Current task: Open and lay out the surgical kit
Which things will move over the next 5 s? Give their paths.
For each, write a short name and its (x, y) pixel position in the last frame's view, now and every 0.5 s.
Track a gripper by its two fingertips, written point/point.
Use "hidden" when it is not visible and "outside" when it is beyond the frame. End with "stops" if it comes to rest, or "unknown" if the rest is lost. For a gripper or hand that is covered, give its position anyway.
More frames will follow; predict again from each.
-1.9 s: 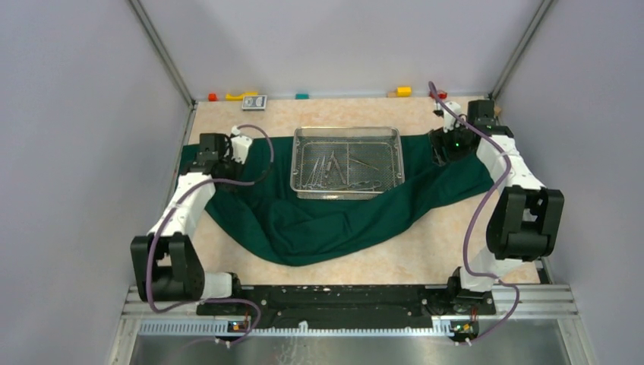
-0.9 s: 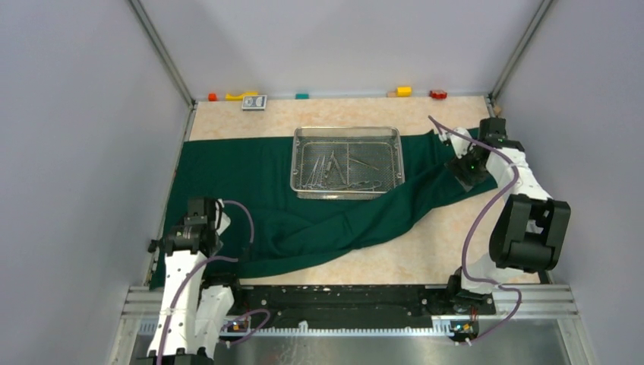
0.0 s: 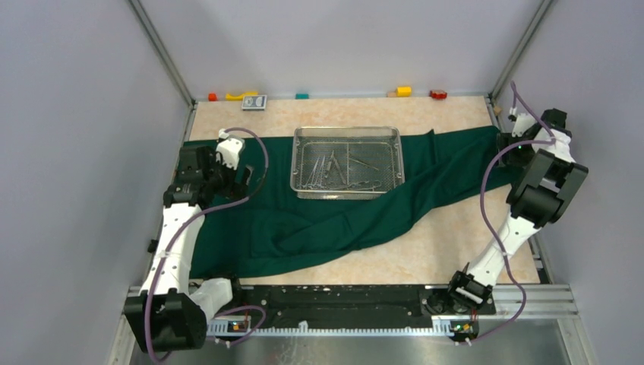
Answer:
green surgical drape: (326, 204) (326, 204) (326, 204) (326, 204) (326, 204) (328, 204) (341, 206) (354, 213) stops
robot's left gripper: (220, 178)/(247, 190) (220, 176)/(247, 188) (220, 176)/(247, 187) (221, 176)/(247, 187) (221, 176)/(248, 188) (219, 171)/(246, 184) (222, 169)/(247, 185) (214, 181)/(235, 204) (208, 194)/(225, 219) (220, 173)/(245, 186) (244, 154)/(266, 159)
robot's right gripper: (496, 165)/(513, 165) (494, 168)/(505, 168) (499, 167)/(504, 167) (499, 167)/(502, 167) (499, 165)/(500, 165) (511, 168)/(511, 168) (559, 221)/(559, 221) (576, 275)/(576, 275) (553, 273)/(573, 255) (494, 193)/(518, 179) (433, 154)/(454, 146)

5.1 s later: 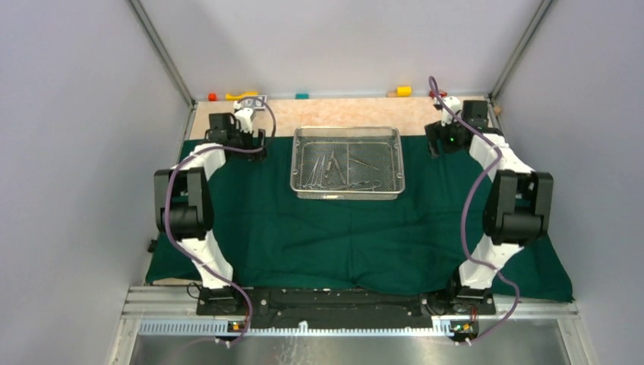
green surgical drape: (356, 215) (356, 215) (356, 215) (356, 215) (355, 212) (353, 207) (352, 204) stops
metal mesh instrument tray: (347, 162) (347, 162) (347, 162) (347, 162) (346, 160) (345, 154) (344, 151) stops
steel surgical scissors: (328, 170) (328, 170) (328, 170) (328, 170) (327, 168) (326, 162) (325, 158) stops
robot's left gripper: (247, 151)/(268, 156) (268, 147)/(286, 152) (271, 148)/(276, 150) (273, 148)/(273, 148) (272, 144)/(272, 144) (271, 139)/(271, 139) (269, 137)/(269, 137) (270, 132)/(270, 132) stops
robot's right gripper: (429, 149)/(449, 142) (421, 143)/(439, 139) (424, 143)/(432, 141) (427, 143)/(428, 143) (428, 139)/(428, 139) (425, 132)/(425, 132) stops

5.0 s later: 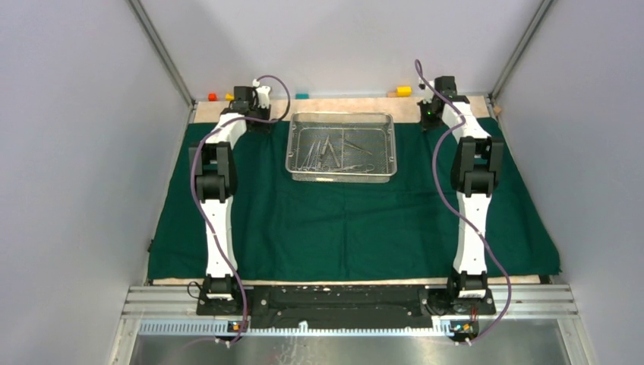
robot's left gripper: (268, 131)/(268, 131) (266, 130)/(266, 130) (266, 129)/(266, 129) (234, 125)/(254, 128) (221, 134)/(245, 137) (204, 140)/(228, 141) (197, 140)/(221, 142) (199, 143)/(224, 148) (205, 208)/(229, 219) (205, 227)/(226, 241) (200, 233)/(220, 250)
robot's right gripper: (424, 129)/(424, 129) (421, 129)/(421, 129) (421, 128)/(421, 128) (427, 131)/(441, 129) (459, 136)/(475, 136) (466, 141)/(482, 141) (475, 145)/(490, 145) (477, 158)/(495, 153) (468, 231)/(483, 224) (472, 249)/(485, 240) (478, 257)/(490, 247)

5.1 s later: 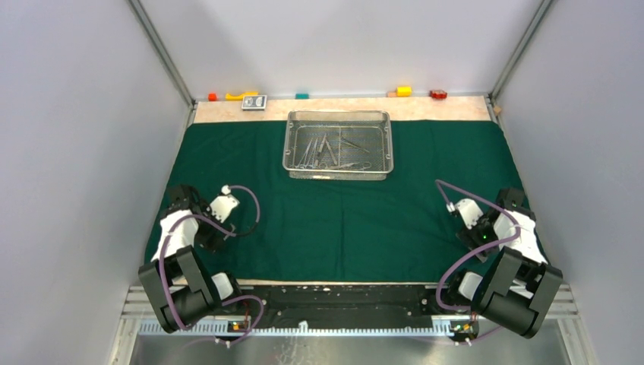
metal mesh instrument tray: (338, 145) (338, 145) (338, 145) (338, 145) (338, 145) (338, 145) (338, 145) (338, 145) (339, 145) (360, 156) (406, 146)
steel surgical scissors: (320, 151) (320, 151) (320, 151) (320, 151) (320, 151) (320, 151) (320, 151) (320, 151) (321, 151) (339, 165) (382, 150)
robot's left gripper: (199, 233)/(219, 251) (197, 244)/(212, 265) (196, 221)/(213, 241) (195, 242)/(212, 261) (192, 252)/(205, 273) (190, 231)/(204, 254) (197, 180)/(221, 192) (203, 167)/(227, 173) (211, 164)/(233, 170) (214, 165)/(237, 171) (219, 165)/(242, 173)
robot's right gripper: (478, 258)/(491, 248) (480, 246)/(495, 236) (480, 239)/(494, 230) (485, 253)/(499, 243) (490, 249)/(504, 239) (483, 220)/(499, 212) (420, 156)/(436, 149) (384, 132)/(398, 129) (386, 139)/(388, 139) (407, 144)/(408, 144) (456, 141)/(457, 141)

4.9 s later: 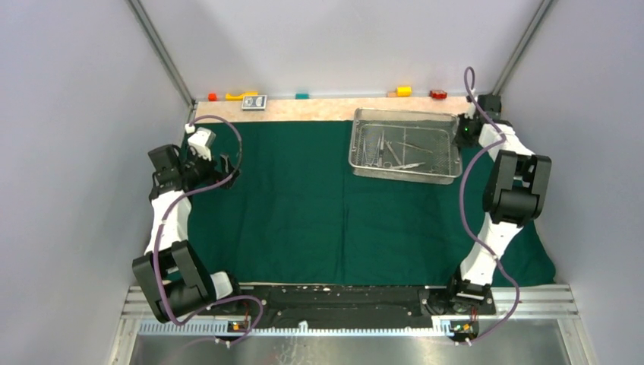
robot's left gripper: (219, 165)/(241, 173) (219, 165)/(242, 173) (217, 167)/(241, 174) (203, 165)/(230, 169) (197, 160)/(226, 164) (200, 154)/(228, 157) (209, 153)/(236, 159) (221, 153)/(246, 161) (226, 152)/(250, 161) stops
robot's right gripper: (454, 143)/(455, 143) (456, 142)/(457, 142) (457, 142)/(458, 142) (455, 128)/(477, 126) (432, 110)/(456, 105) (402, 117)/(422, 108) (377, 125)/(393, 113) (380, 145)/(390, 139) (380, 147)/(387, 144) (379, 145)/(383, 144) (381, 139)/(382, 139)

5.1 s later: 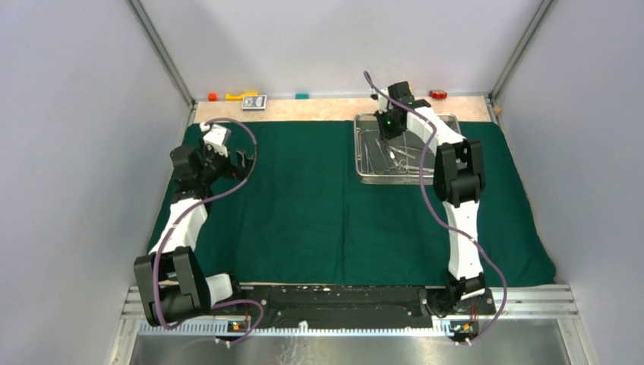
steel surgical scissors: (390, 152) (394, 149) (399, 146) (404, 143) (385, 137) (367, 131) (367, 127) (367, 127) (367, 127) (364, 132) (352, 151)
robot's left gripper: (231, 152)/(255, 161) (236, 146)/(260, 156) (242, 147)/(265, 158) (247, 145)/(270, 156) (271, 142)/(291, 152) (335, 143)/(357, 150) (348, 153)/(366, 155) (343, 140)/(355, 142) (348, 141)/(355, 143) (356, 141)/(358, 141) (354, 145)/(354, 145)
robot's right gripper: (382, 139)/(382, 139) (383, 136)/(383, 136) (387, 132)/(387, 132) (395, 124)/(395, 124) (380, 123)/(380, 123) (357, 134)/(357, 134) (357, 128)/(357, 128) (356, 131)/(356, 131) stops

